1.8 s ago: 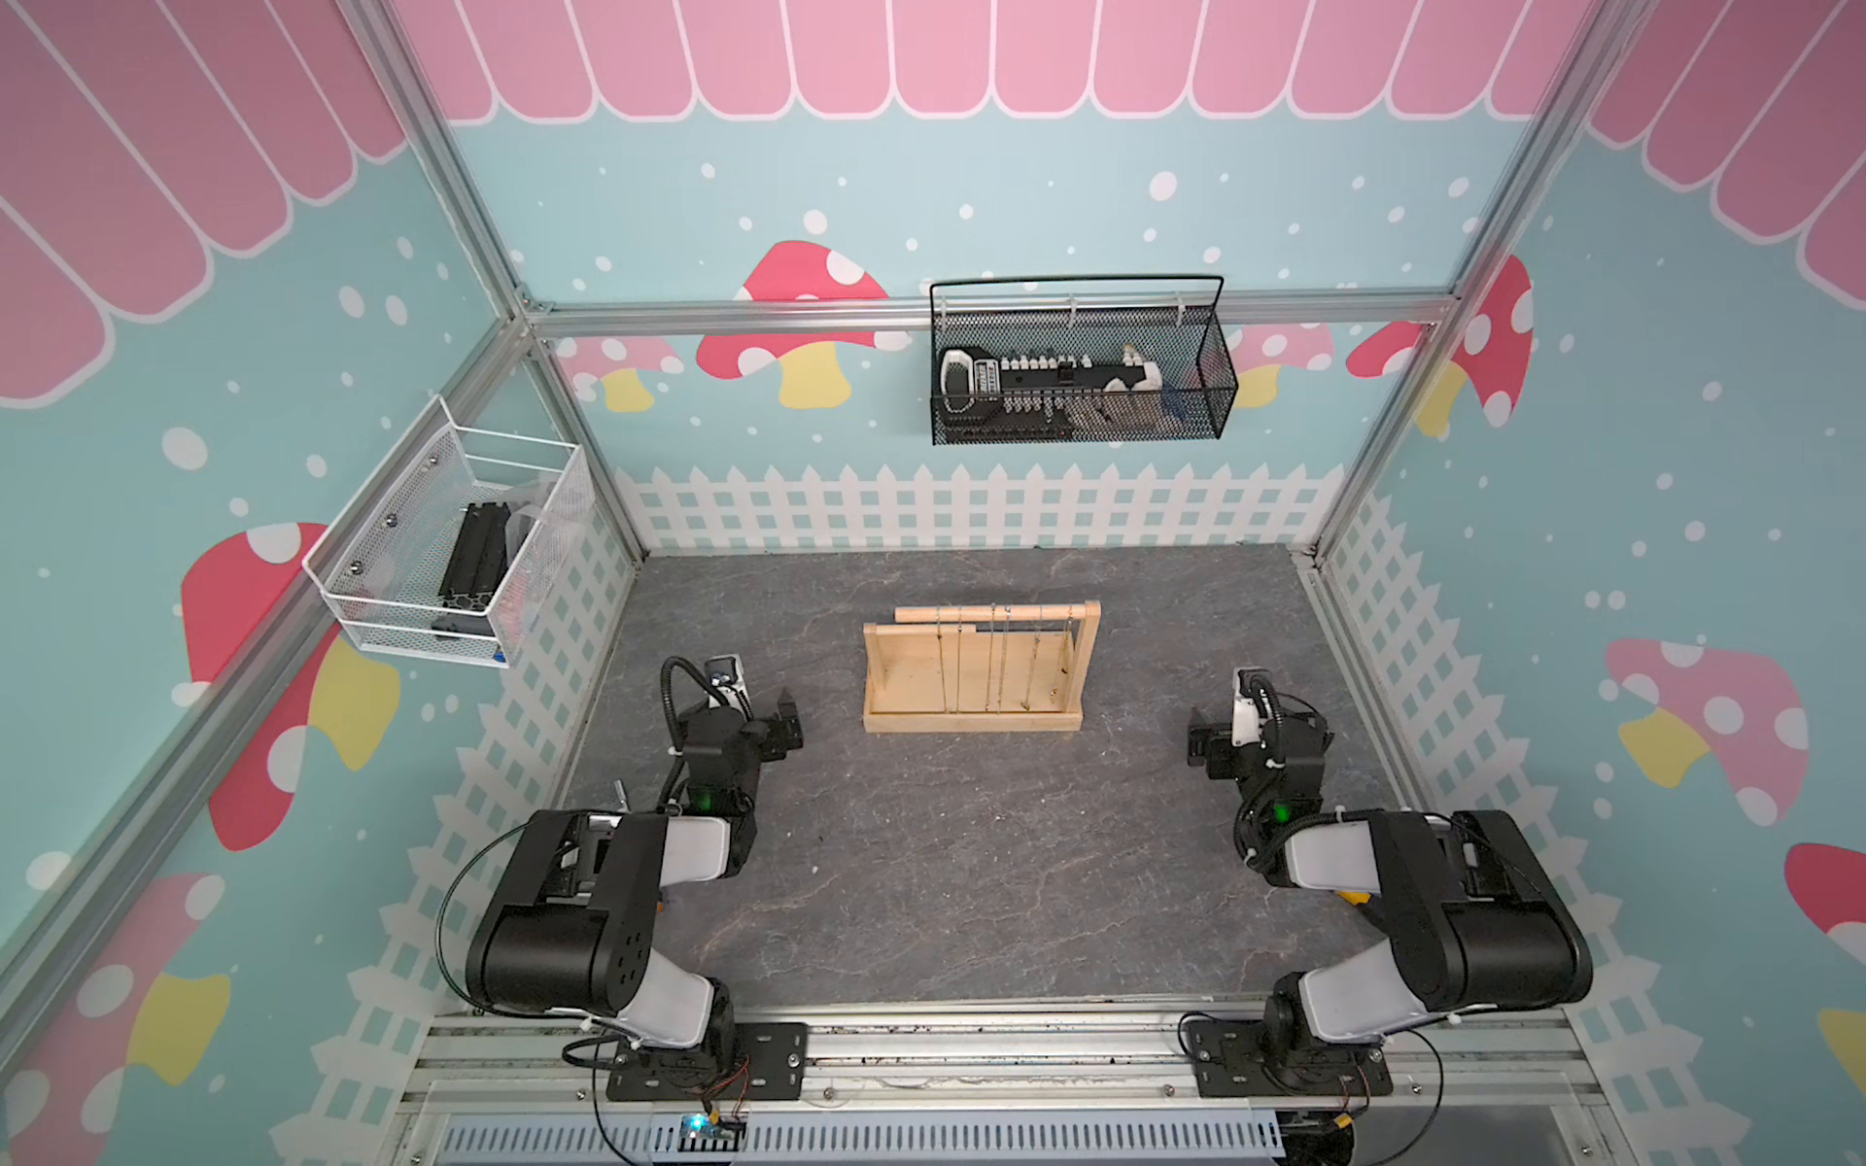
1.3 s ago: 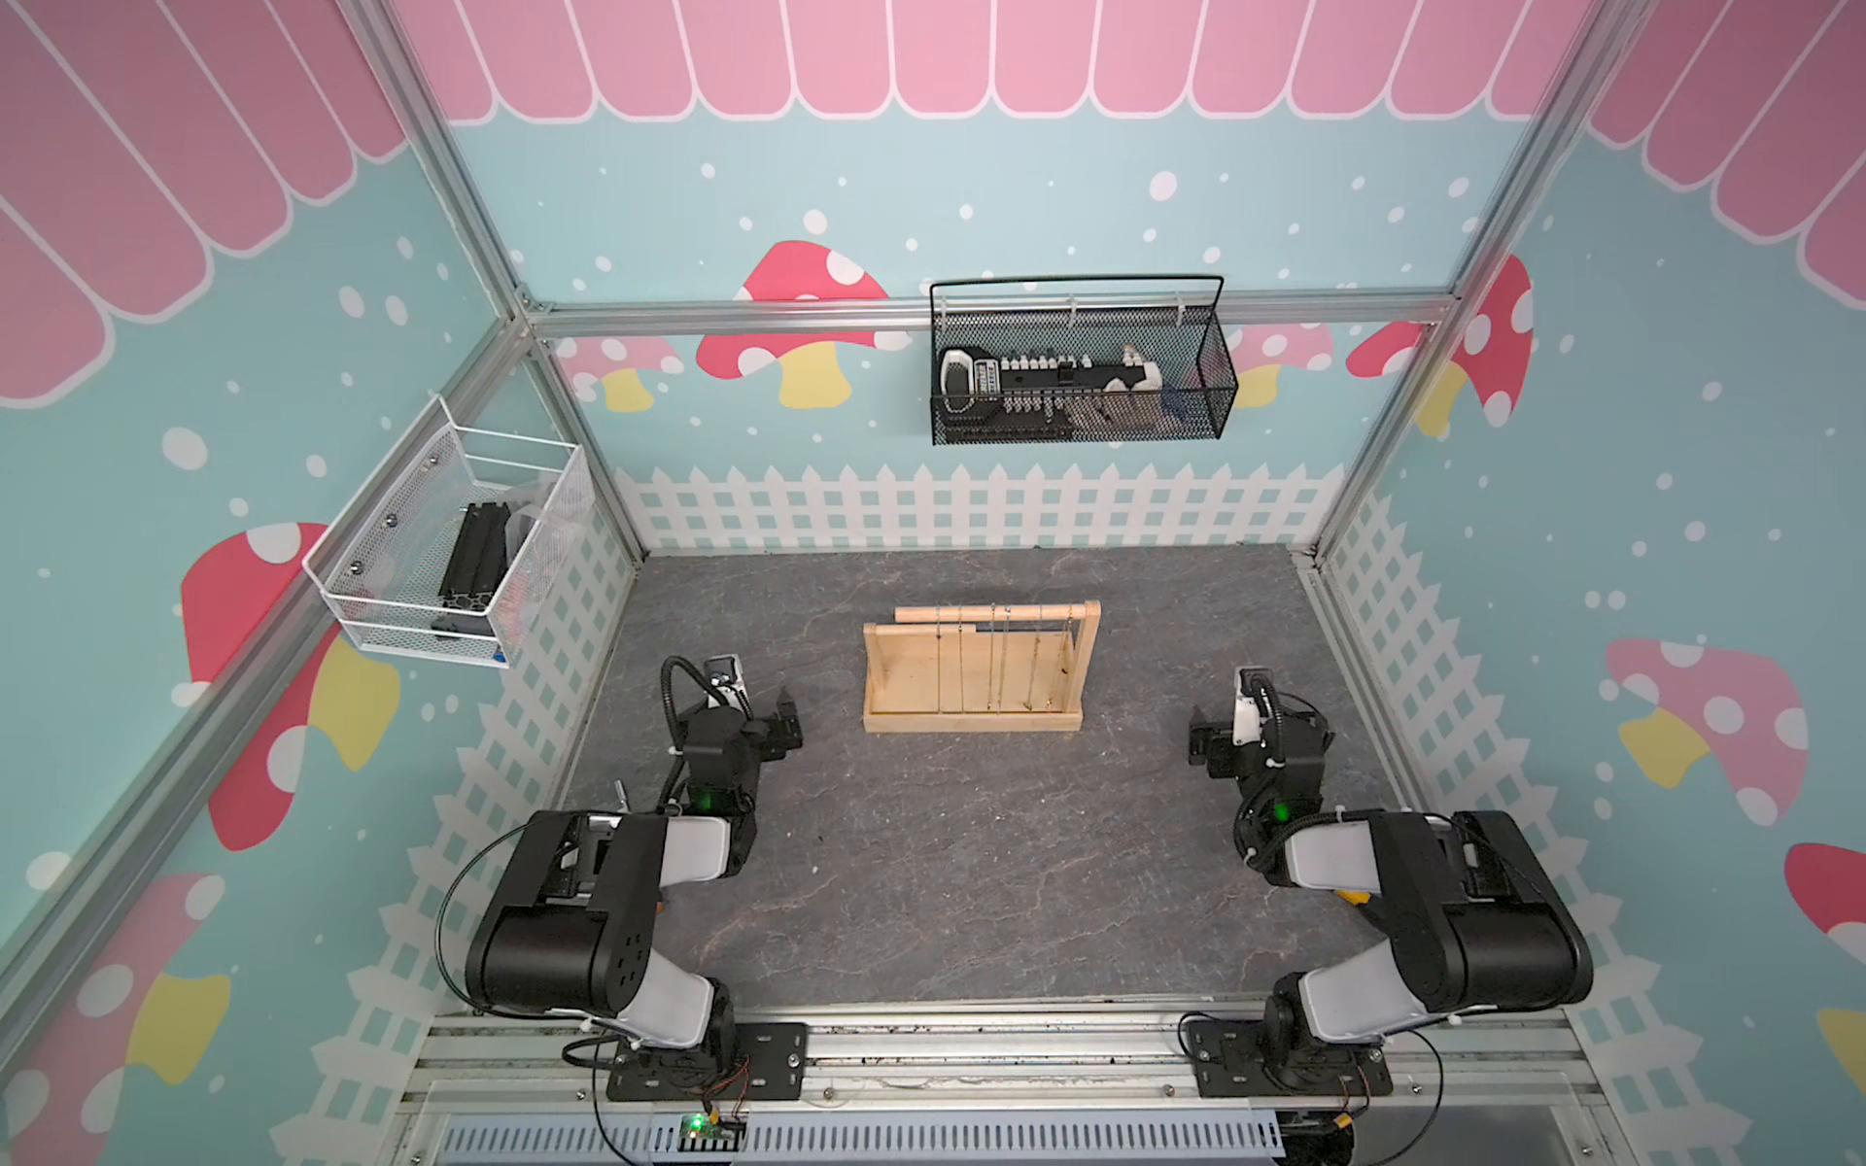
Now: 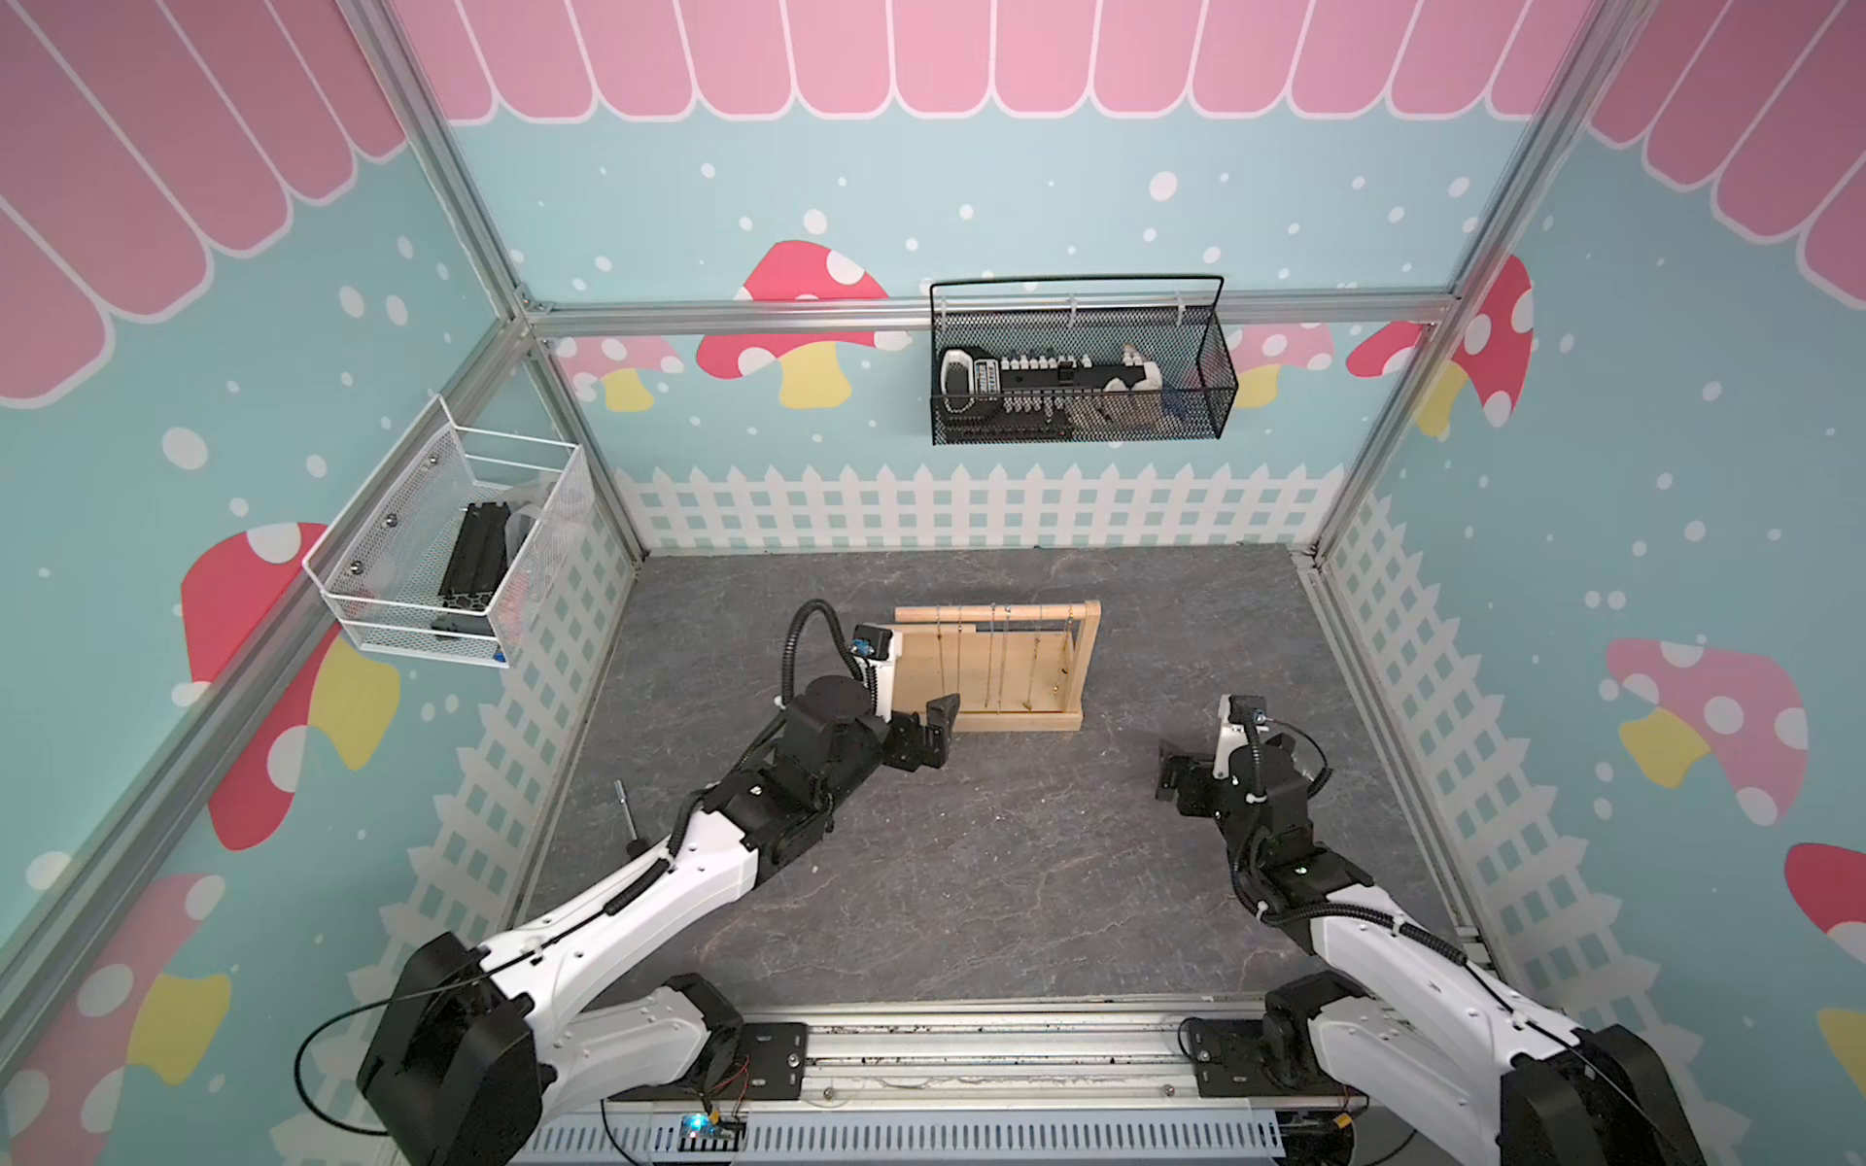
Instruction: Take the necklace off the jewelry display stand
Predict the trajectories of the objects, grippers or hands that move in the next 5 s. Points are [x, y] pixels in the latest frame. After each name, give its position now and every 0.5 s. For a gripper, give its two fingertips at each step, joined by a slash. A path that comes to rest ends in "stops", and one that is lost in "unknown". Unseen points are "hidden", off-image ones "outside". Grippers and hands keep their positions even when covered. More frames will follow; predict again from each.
thin chain necklace: [948, 668] [948, 668] [948, 668] hidden hidden [948, 668] [948, 668] [941, 668] [930, 668] [920, 668] [897, 688]
robot's left gripper: [886, 684]/[956, 701] [892, 660]/[958, 672] [918, 653]/[956, 661] [932, 644]/[954, 649] [949, 646]/[950, 647] [912, 619]/[913, 619] [921, 671]/[961, 682] [926, 648]/[958, 657] [944, 636]/[948, 637] [928, 623]/[929, 623] [862, 601]/[863, 601]
robot's right gripper: [1164, 743]/[1237, 749] [1154, 740]/[1218, 742] [1143, 746]/[1205, 747] stops

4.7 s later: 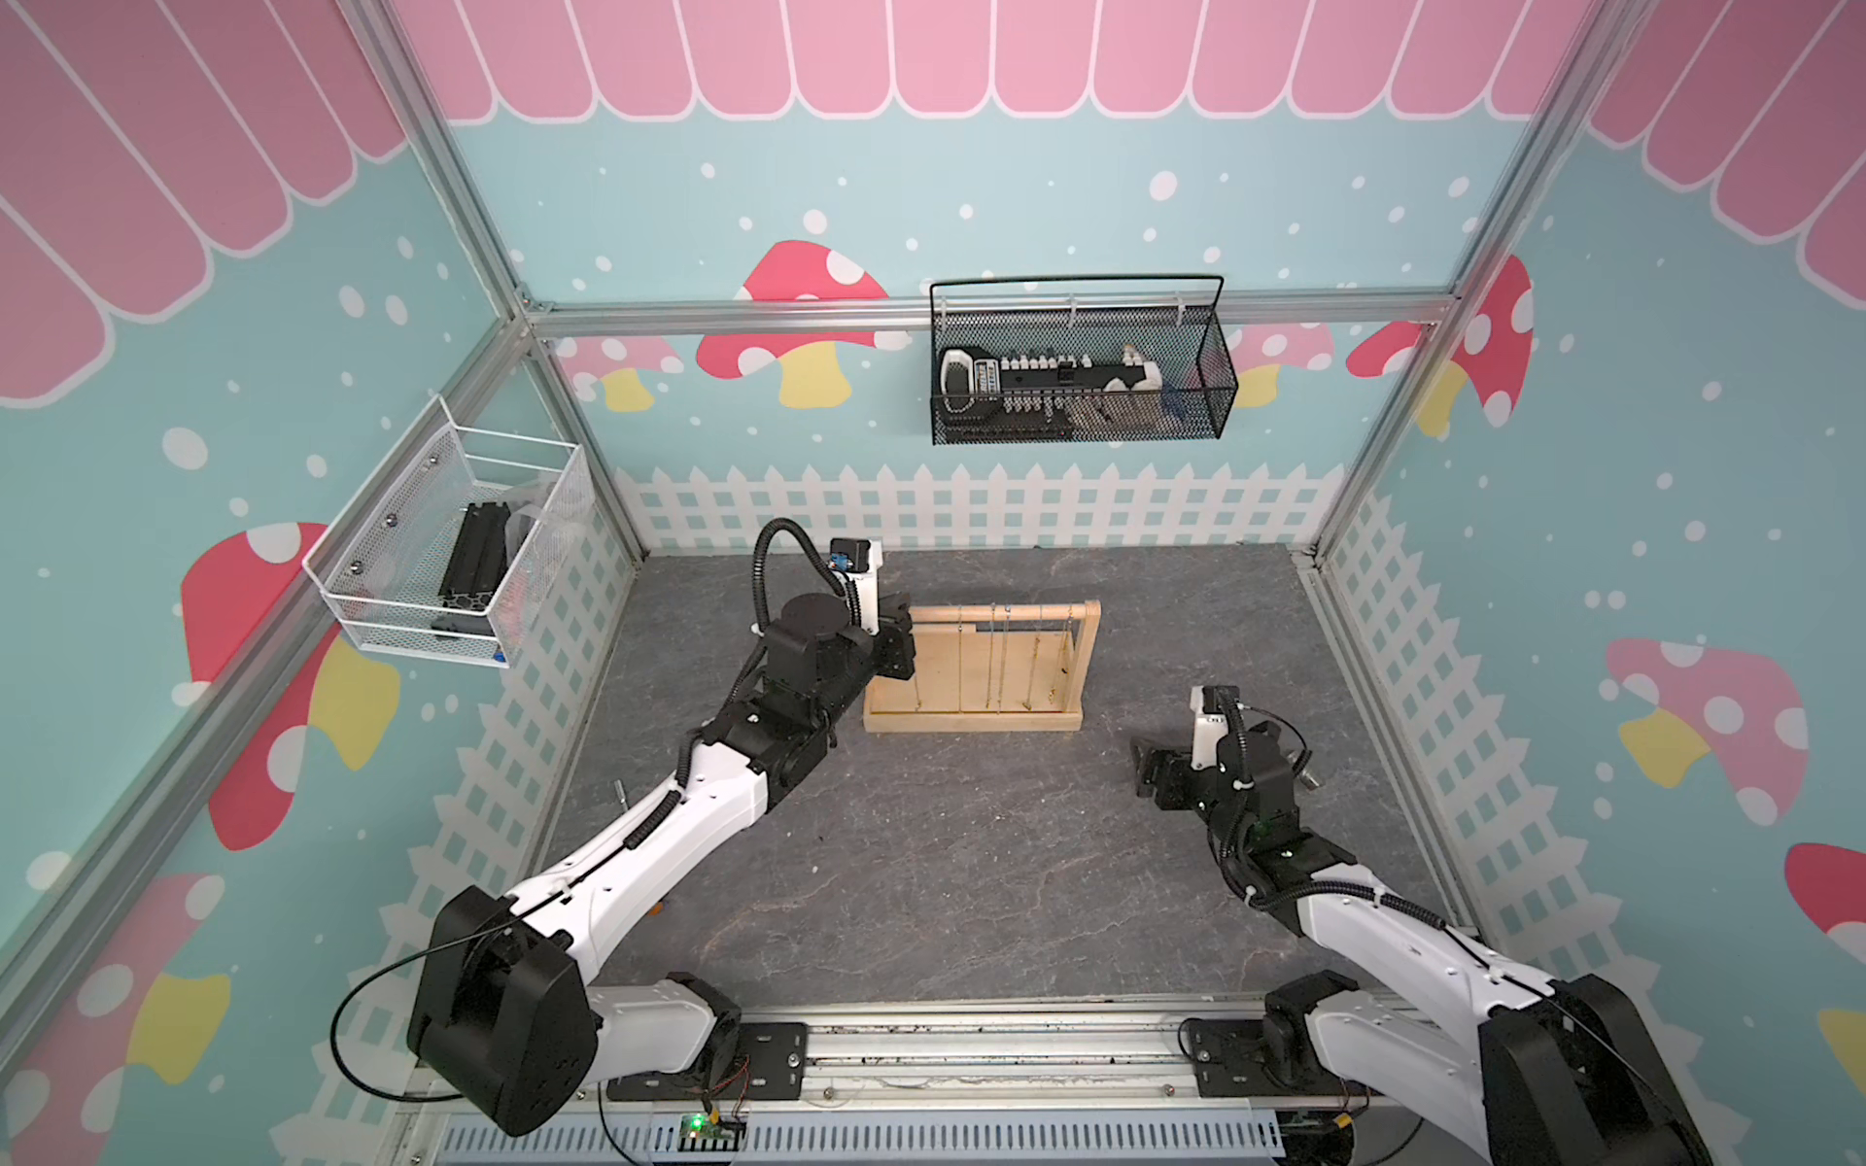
thin chain necklace: [915, 668] [885, 702] [855, 736] [881, 811] [883, 833] [883, 849] [883, 853] [883, 857] [888, 852] [897, 836] [903, 830]
robot's left gripper: [906, 598]/[907, 598] [846, 613]/[847, 613] [839, 687]/[841, 688] [881, 791]/[882, 791] [883, 816]/[884, 816] [881, 834]/[881, 834] [878, 855]/[878, 855] [877, 869]/[877, 869] [892, 834]/[893, 834] [916, 790]/[917, 790] [919, 777]/[919, 777]

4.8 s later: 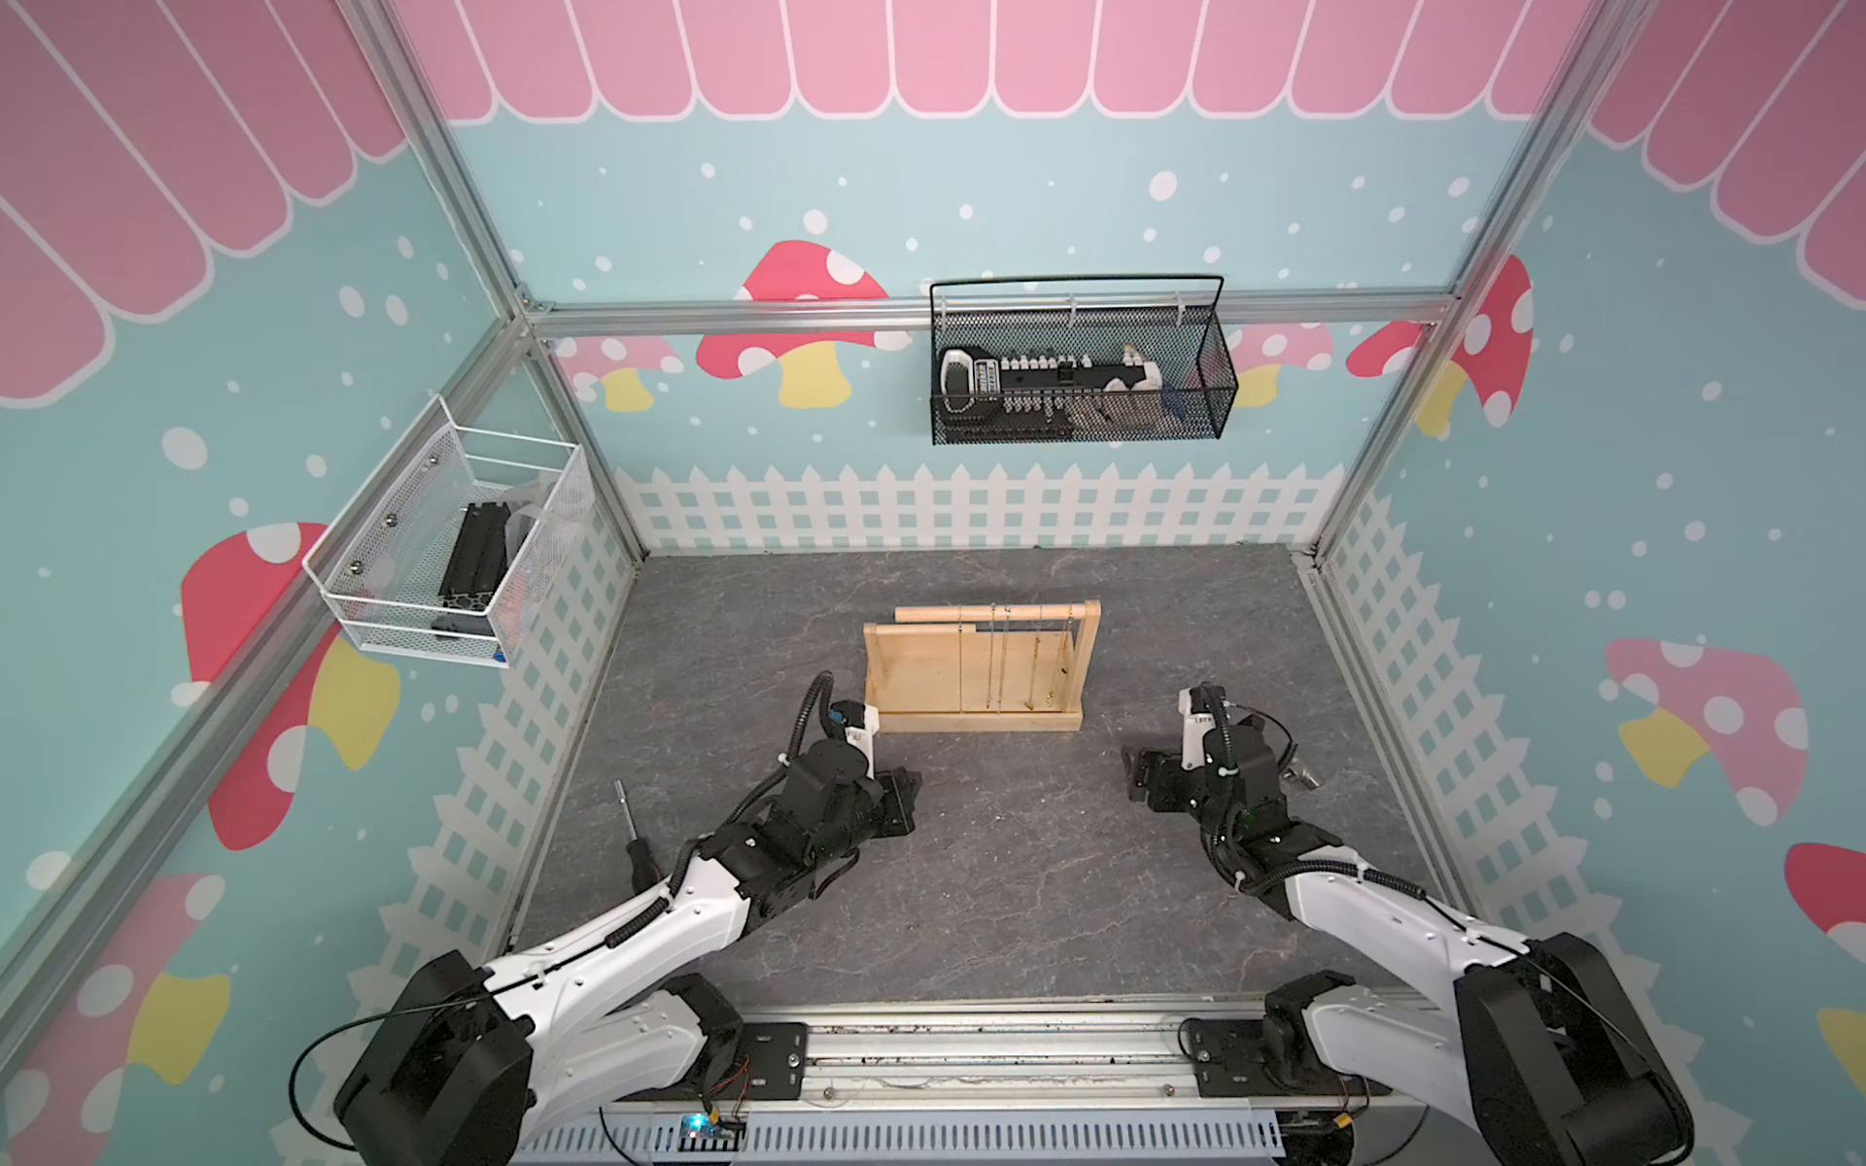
robot's left gripper: [919, 780]/[919, 780] [920, 781]/[920, 780] [929, 772]/[930, 772] [923, 756]/[924, 756] [913, 764]/[920, 763] [906, 756]/[924, 755] [869, 742]/[869, 742] [857, 754]/[858, 754] [871, 732]/[871, 732] [879, 715]/[880, 715] [875, 697]/[876, 697]
robot's right gripper: [1125, 749]/[1183, 751] [1123, 751]/[1181, 752] [1121, 754]/[1178, 756] [1120, 756]/[1177, 758] [1119, 754]/[1176, 756] [1119, 756]/[1176, 758] [1135, 740]/[1136, 740] [1104, 708]/[1105, 708] [1082, 709]/[1083, 710] [1084, 738]/[1085, 739] [1103, 735]/[1104, 735]

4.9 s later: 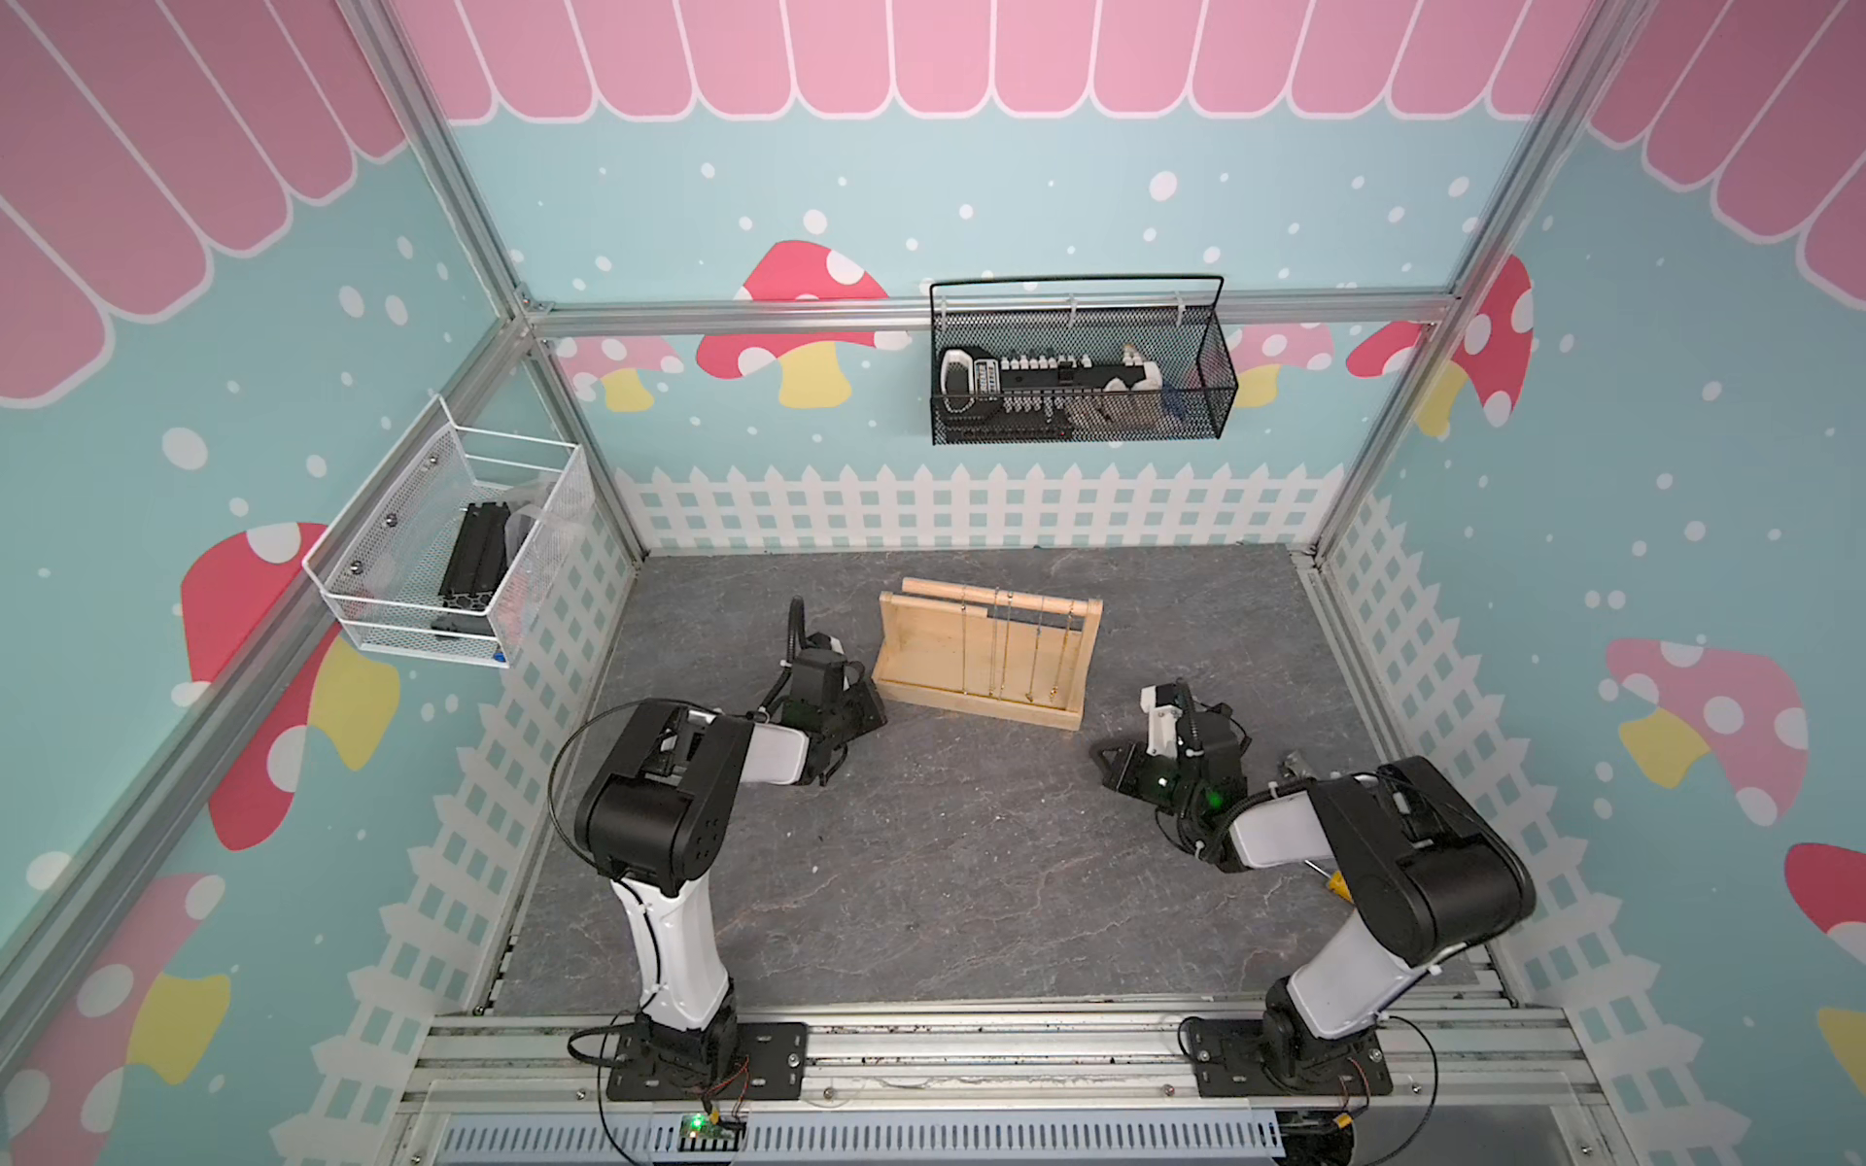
robot's left gripper: [876, 700]/[876, 700] [875, 714]/[876, 714] [920, 677]/[944, 681] [942, 627]/[967, 631] [953, 609]/[977, 612] [961, 607]/[974, 608] [955, 597]/[959, 597] [892, 583]/[896, 583] [940, 609]/[964, 615] [952, 611]/[973, 616] [962, 604]/[963, 604]
robot's right gripper: [1093, 749]/[1094, 750] [1123, 667]/[1124, 667] [1134, 733]/[1135, 733] stops

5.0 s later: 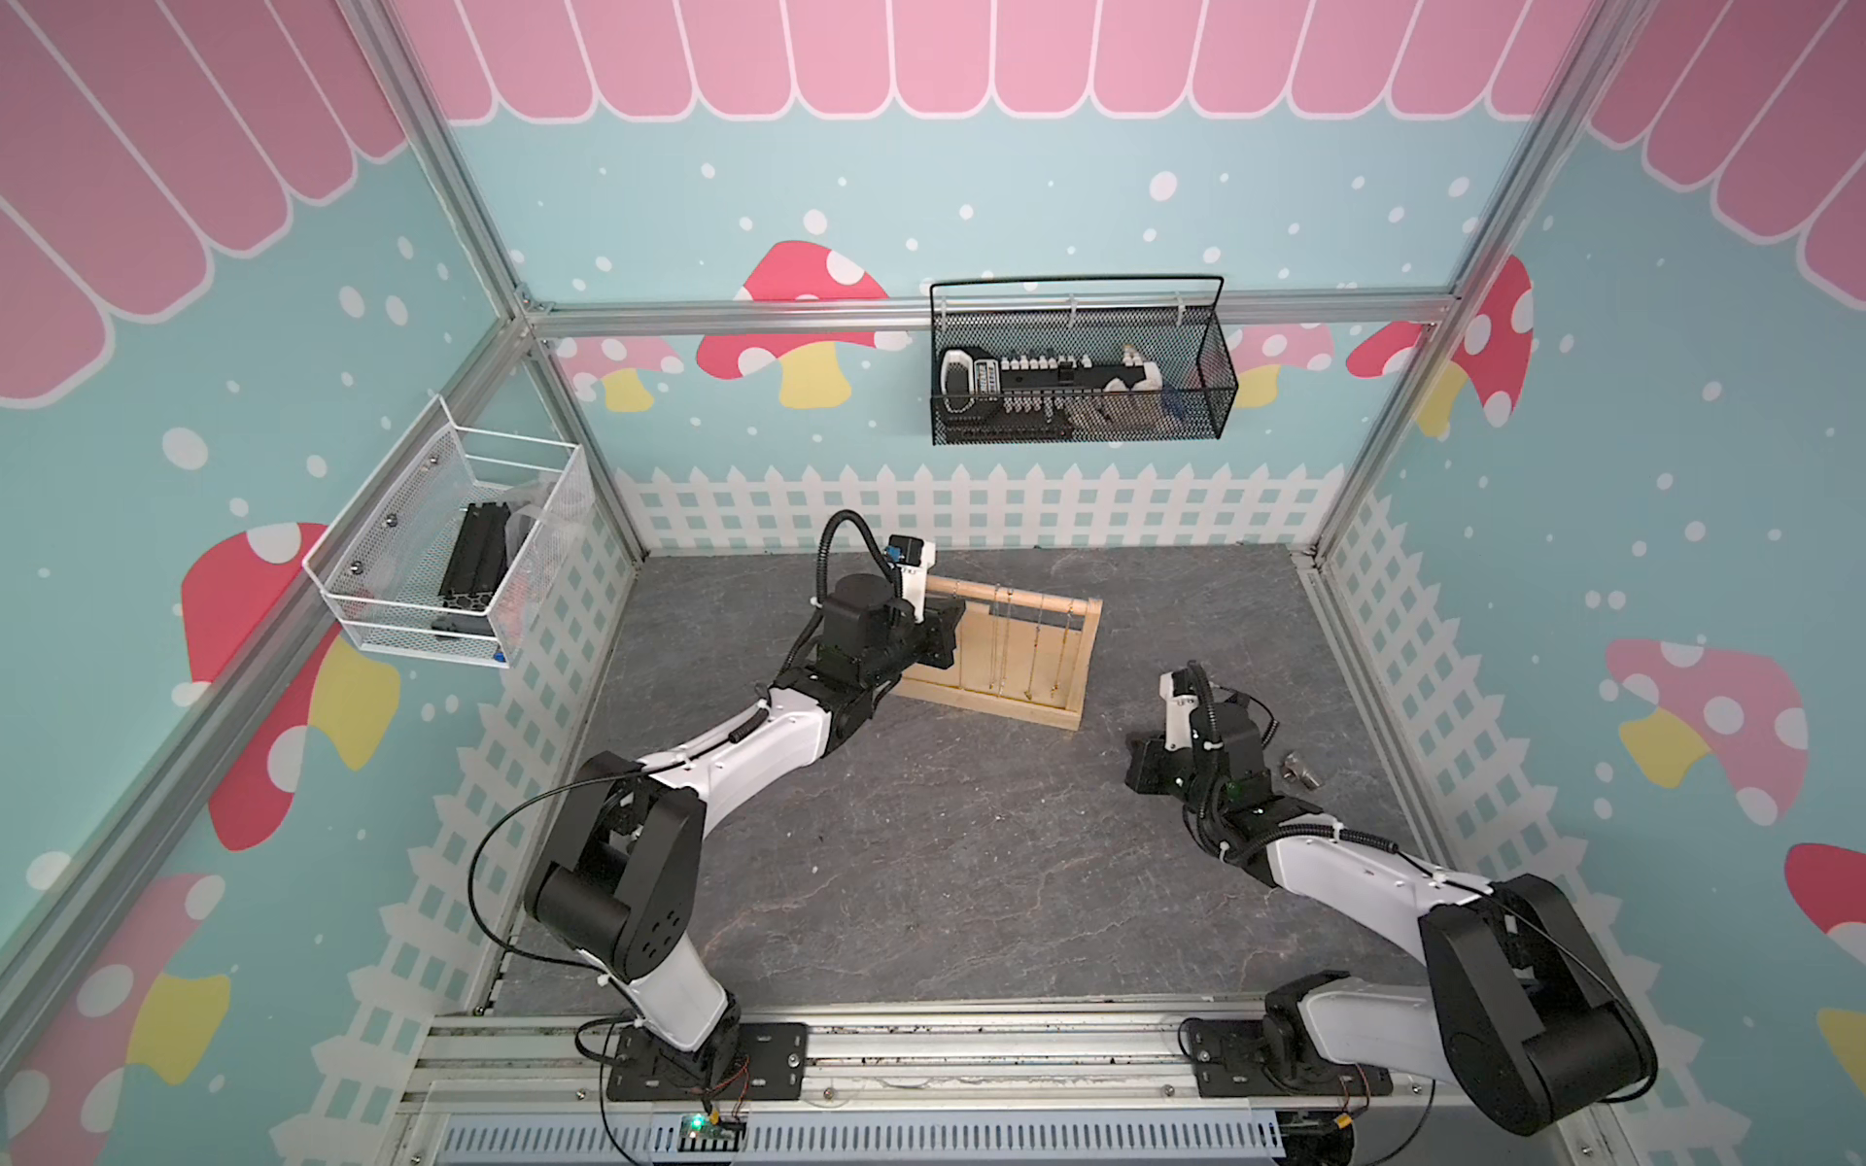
thin necklace with silver pendant: [959, 641] [931, 636] [903, 630] [914, 679] [948, 780] [978, 847] [977, 876] [971, 886] stops
robot's left gripper: [963, 604]/[963, 605] [941, 586]/[942, 586] [875, 568]/[876, 568] [911, 636]/[912, 636] [949, 759]/[950, 760] [989, 829]/[990, 830] [990, 855]/[991, 856] [979, 861]/[980, 862] [980, 870]/[981, 870] [970, 875]/[971, 876] [954, 836]/[955, 837]

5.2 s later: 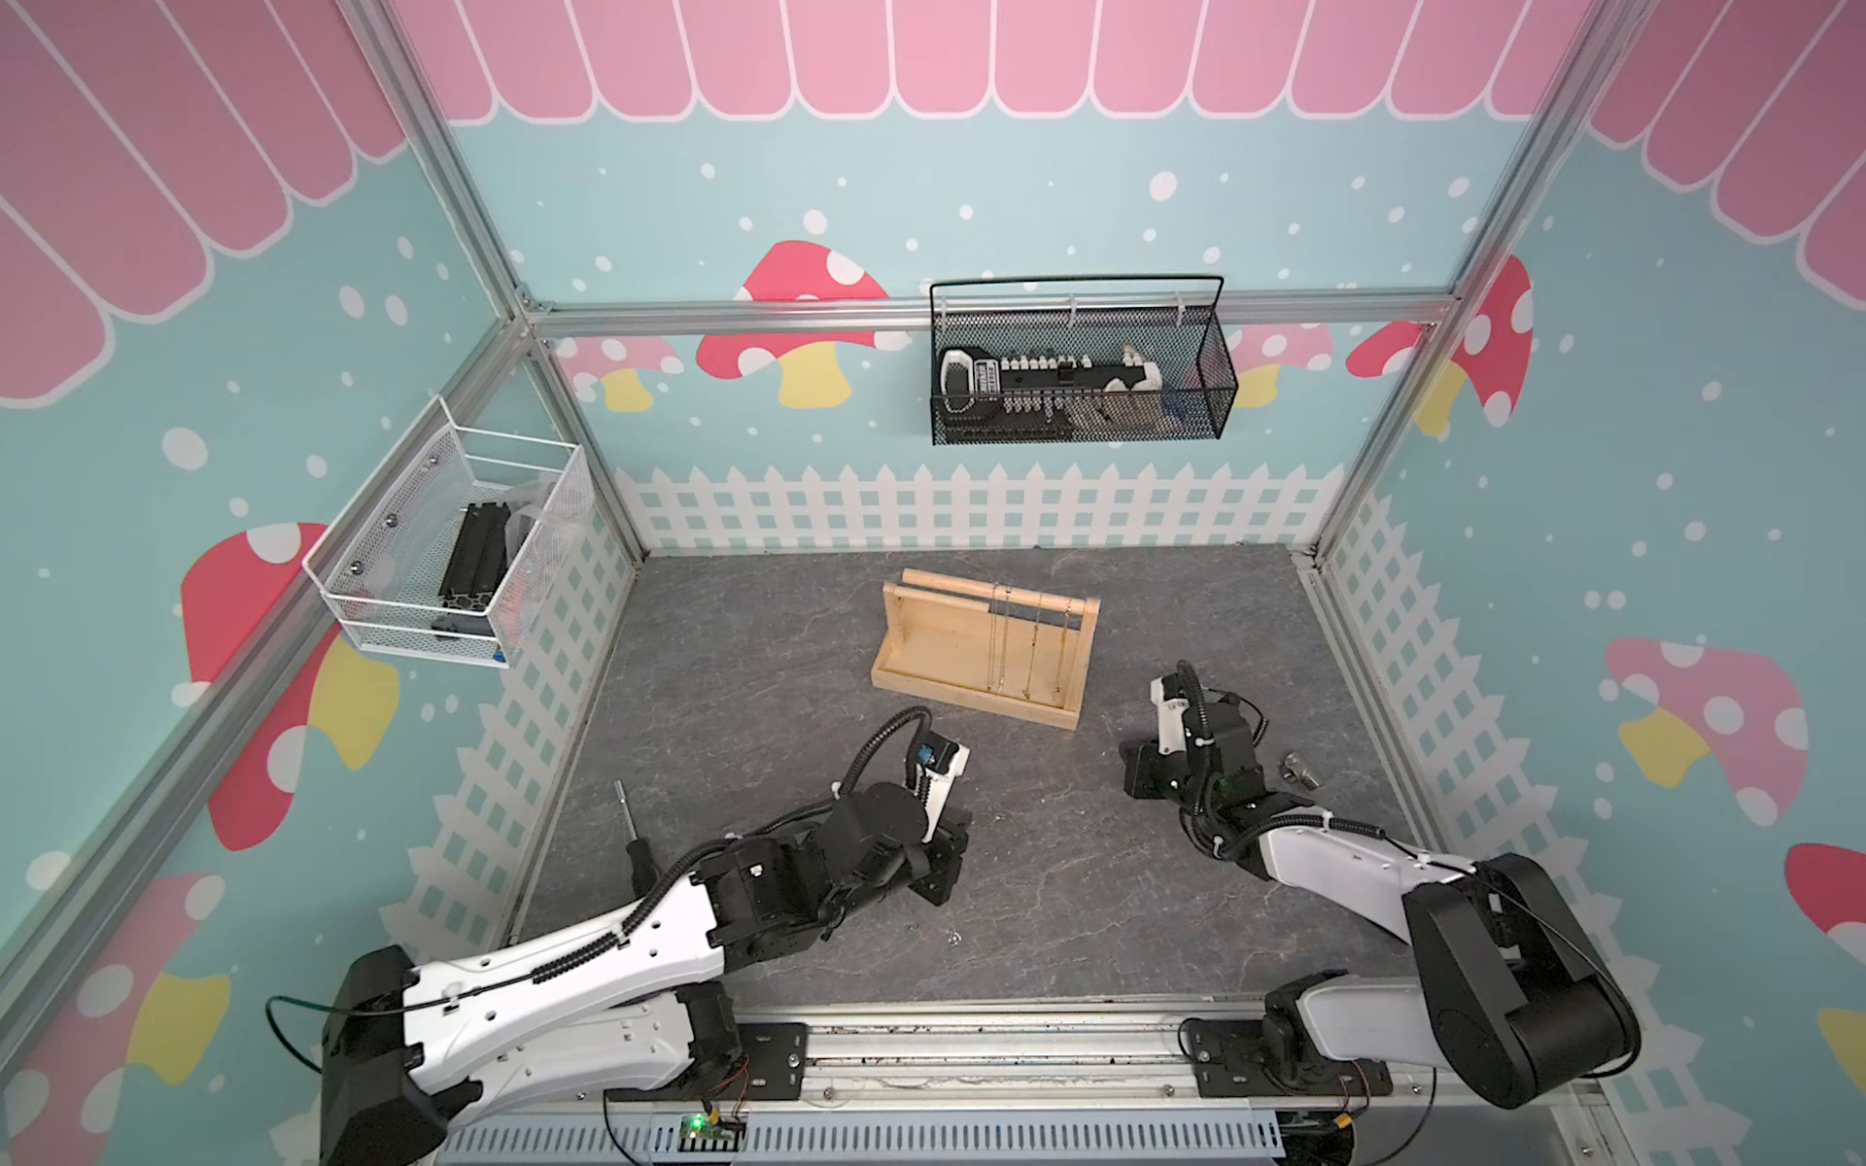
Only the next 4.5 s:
thin necklace with silver pendant: [959, 886] [961, 881] [964, 876] [973, 869] [980, 862] stops
robot's left gripper: [967, 818]/[968, 819] [951, 794]/[952, 795] [951, 784]/[952, 784] [967, 782]/[968, 783] [968, 770]/[969, 771] [958, 765]/[959, 766] [951, 759]/[965, 764] [968, 722]/[991, 730] [980, 641]/[998, 646] [985, 613]/[999, 617]

